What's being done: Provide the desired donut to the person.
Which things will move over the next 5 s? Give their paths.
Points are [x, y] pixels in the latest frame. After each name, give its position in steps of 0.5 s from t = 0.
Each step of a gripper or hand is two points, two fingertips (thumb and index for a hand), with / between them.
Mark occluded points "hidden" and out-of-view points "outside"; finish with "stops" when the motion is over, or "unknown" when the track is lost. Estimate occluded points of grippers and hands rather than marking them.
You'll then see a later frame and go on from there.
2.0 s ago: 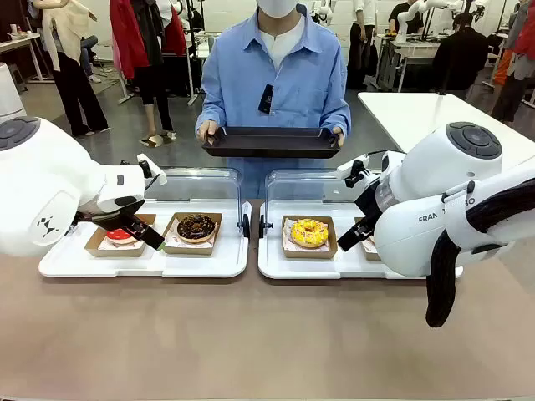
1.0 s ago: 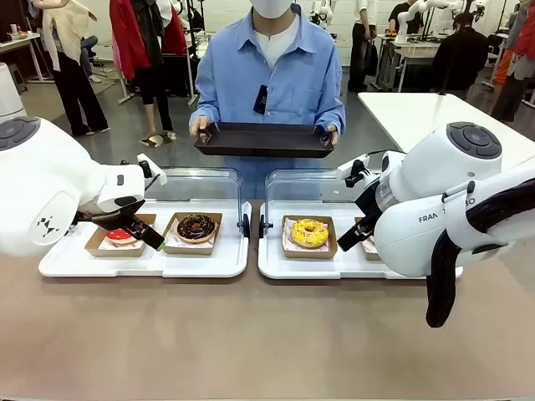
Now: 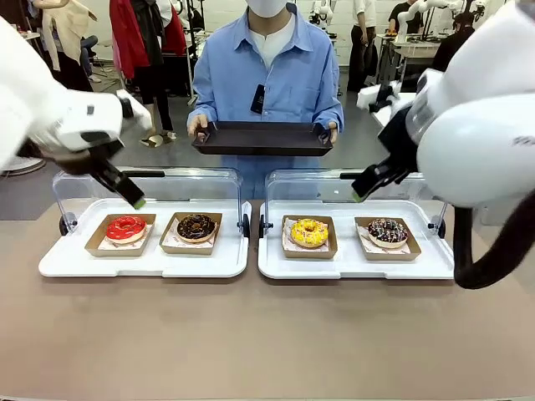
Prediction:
black serving tray: [262, 139] [263, 139] [263, 139] [263, 138] [262, 136] [260, 137] [255, 139] [252, 138] [251, 136] [251, 133] [250, 132]
hand on the left: [204, 126]/[196, 137] [204, 127]/[196, 137] [205, 128]/[196, 137] [205, 127]/[196, 137] [204, 125]/[196, 135] [201, 126]/[193, 137] [197, 128]/[189, 138] stops
hand on the right: [331, 126]/[333, 141] [331, 126]/[333, 141] [332, 126]/[334, 141] [332, 125]/[334, 140] [332, 124]/[334, 139] [330, 122]/[330, 140] [324, 124]/[321, 142] [320, 123]/[316, 141] [330, 116]/[328, 133] [359, 100]/[358, 114] [395, 139]/[404, 156]
robot's left gripper: [141, 208]/[112, 185] [132, 181]/[100, 158] [134, 176]/[106, 157] [75, 133]/[81, 146] [14, 124]/[27, 154] [22, 129]/[26, 144] [20, 147]/[25, 149] [20, 153]/[27, 149] stops
robot's right gripper: [393, 183]/[357, 199] [405, 169]/[366, 188] [403, 169]/[367, 181] [462, 159]/[466, 133] [533, 167]/outside [530, 167]/outside [533, 184]/outside [533, 187]/outside stops

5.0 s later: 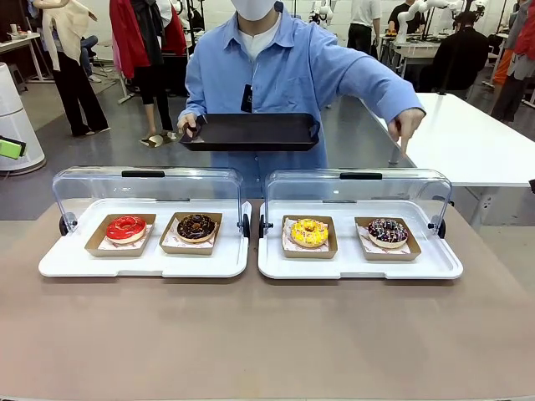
hand on the right: [395, 139]/[404, 156] [390, 134]/[397, 161] [386, 132]/[395, 161] [382, 129]/[390, 160] [380, 129]/[390, 162] [382, 129]/[390, 162] [378, 128]/[384, 157] [376, 128]/[383, 156] [377, 128]/[384, 156] [380, 127]/[385, 156] [385, 128]/[390, 157]
robot's right gripper: [533, 188]/outside [533, 188]/outside [533, 188]/outside [533, 188]/outside [489, 170]/[498, 173] [432, 192]/[434, 207] [422, 200]/[423, 218] [423, 200]/[425, 218] [388, 214]/[396, 240] [378, 229]/[388, 257] [372, 240]/[382, 266]

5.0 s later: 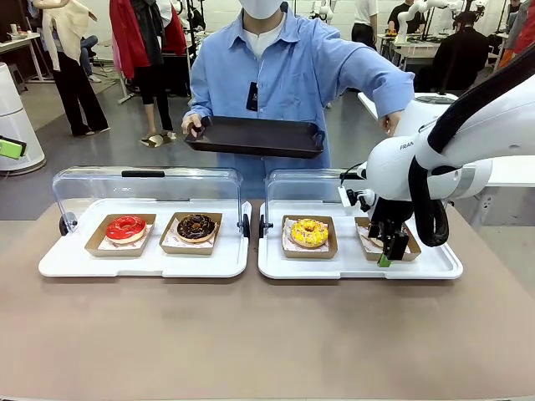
white-sprinkled chocolate donut in cardboard box: [387, 238] [387, 238] [387, 238] [387, 238] [388, 231] [398, 198] [407, 165] [408, 143] stops
black serving tray: [255, 137] [255, 138] [256, 138] [256, 139] [258, 141] [259, 140] [259, 139] [259, 138] [255, 140] [254, 154] [256, 155]
hand on the left: [199, 126]/[195, 135] [200, 126]/[196, 136] [202, 126]/[198, 136] [202, 127]/[197, 137] [203, 129]/[197, 139] [204, 127]/[197, 138] [204, 126]/[197, 137] [203, 124]/[195, 137] [194, 128]/[183, 141] [187, 138]/[177, 151] [188, 139]/[178, 152]
hand on the right: [385, 128]/[390, 157] [385, 128]/[391, 157] [382, 124]/[387, 149] [359, 111]/[357, 121] [328, 133]/[327, 147] [325, 132]/[327, 145] [323, 131]/[327, 143] [322, 129]/[329, 139] [325, 128]/[333, 142] [330, 138]/[338, 157] [331, 139]/[339, 158]
robot's right gripper: [372, 240]/[382, 266] [370, 244]/[379, 270] [370, 257]/[372, 262] [370, 255]/[373, 262] [372, 257]/[373, 257] [389, 248]/[389, 249] [392, 183]/[392, 184] [380, 153]/[380, 154] stops

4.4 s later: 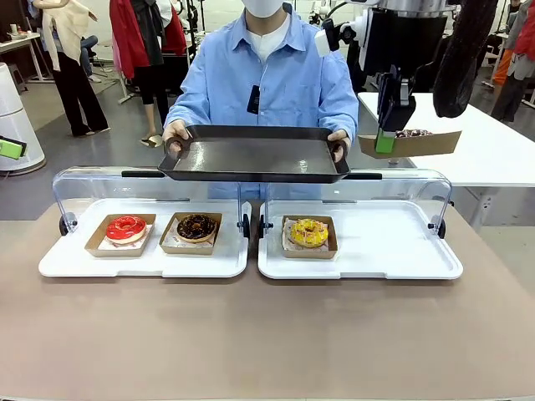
white-sprinkled chocolate donut in cardboard box: [410, 142] [410, 142] [410, 142] [393, 126] [338, 114] [319, 123] [313, 126] [306, 129] [309, 139] [309, 147] [307, 150]
hand on the right: [329, 138]/[338, 156] [330, 139]/[339, 158] [331, 140]/[340, 160] [331, 140]/[340, 160] [336, 138]/[341, 159] [341, 137]/[342, 157] [342, 137]/[342, 156] [343, 136]/[343, 155] [341, 136]/[341, 156] stops
robot's right gripper: [383, 151]/[383, 151] [383, 151]/[383, 151] [383, 151]/[383, 151] [362, 131]/[362, 132] [312, 119]/[312, 120] [285, 133]/[285, 133] [285, 133]/[285, 134] [281, 135]/[281, 135] [287, 147]/[287, 148] [289, 139]/[285, 158] [289, 141]/[286, 159]

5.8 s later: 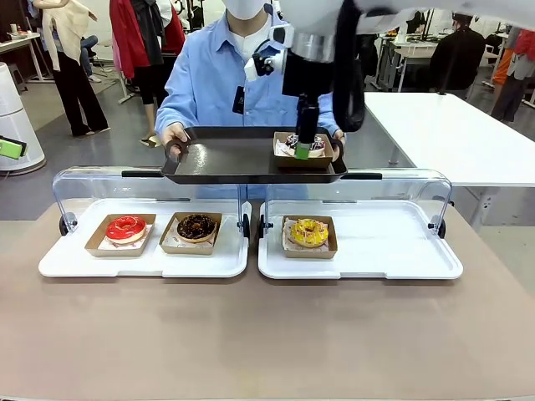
white-sprinkled chocolate donut in cardboard box: [303, 150] [303, 146] [305, 134] [306, 127] [305, 131] [306, 132] stops
black serving tray: [254, 155] [252, 152] [259, 139] [265, 131] [267, 134] [269, 136] stops
hand on the left: [186, 140]/[176, 153] [184, 137]/[175, 150] [193, 125]/[184, 136] [204, 120]/[197, 128] [210, 125]/[203, 134] [212, 126]/[205, 136] [212, 126]/[205, 137] [213, 126]/[207, 137] [212, 124]/[206, 136] [201, 119]/[201, 135] [178, 118]/[182, 134]
hand on the right: [334, 136]/[336, 156] [334, 134]/[335, 153] [336, 122]/[336, 140] [333, 116]/[334, 132] [328, 118]/[331, 135] [325, 120]/[331, 137] [326, 121]/[332, 137] stops
robot's right gripper: [302, 137]/[302, 158] [423, 166]/[436, 196] [477, 186]/[493, 217] [473, 185]/[489, 217] [473, 185]/[489, 217] [473, 185]/[489, 217] [516, 174]/outside outside outside outside outside

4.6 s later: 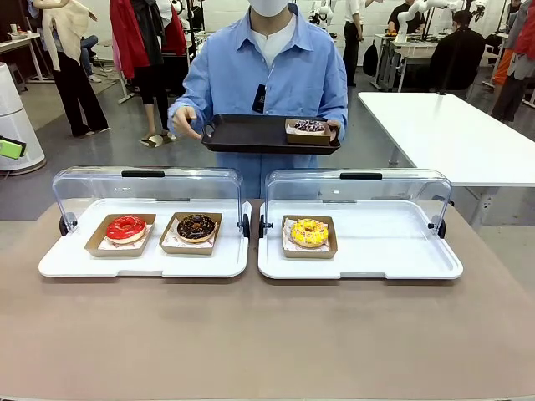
hand on the left: [196, 117]/[201, 138] [174, 119]/[177, 134] [188, 133]/[187, 158] [190, 139]/[188, 167] [185, 138]/[183, 167] [183, 138]/[181, 166] [184, 137]/[183, 164] [188, 137]/[186, 165] stops
robot's left gripper: [20, 154]/[26, 151] [20, 154]/[26, 151] [20, 154]/[26, 151] [44, 164]/[46, 150] [83, 222]/[95, 187] [88, 242]/[101, 208] [91, 241]/[104, 207] [119, 256]/[141, 221] [152, 261]/[172, 231] [160, 268]/[177, 240] [161, 265]/[176, 237]

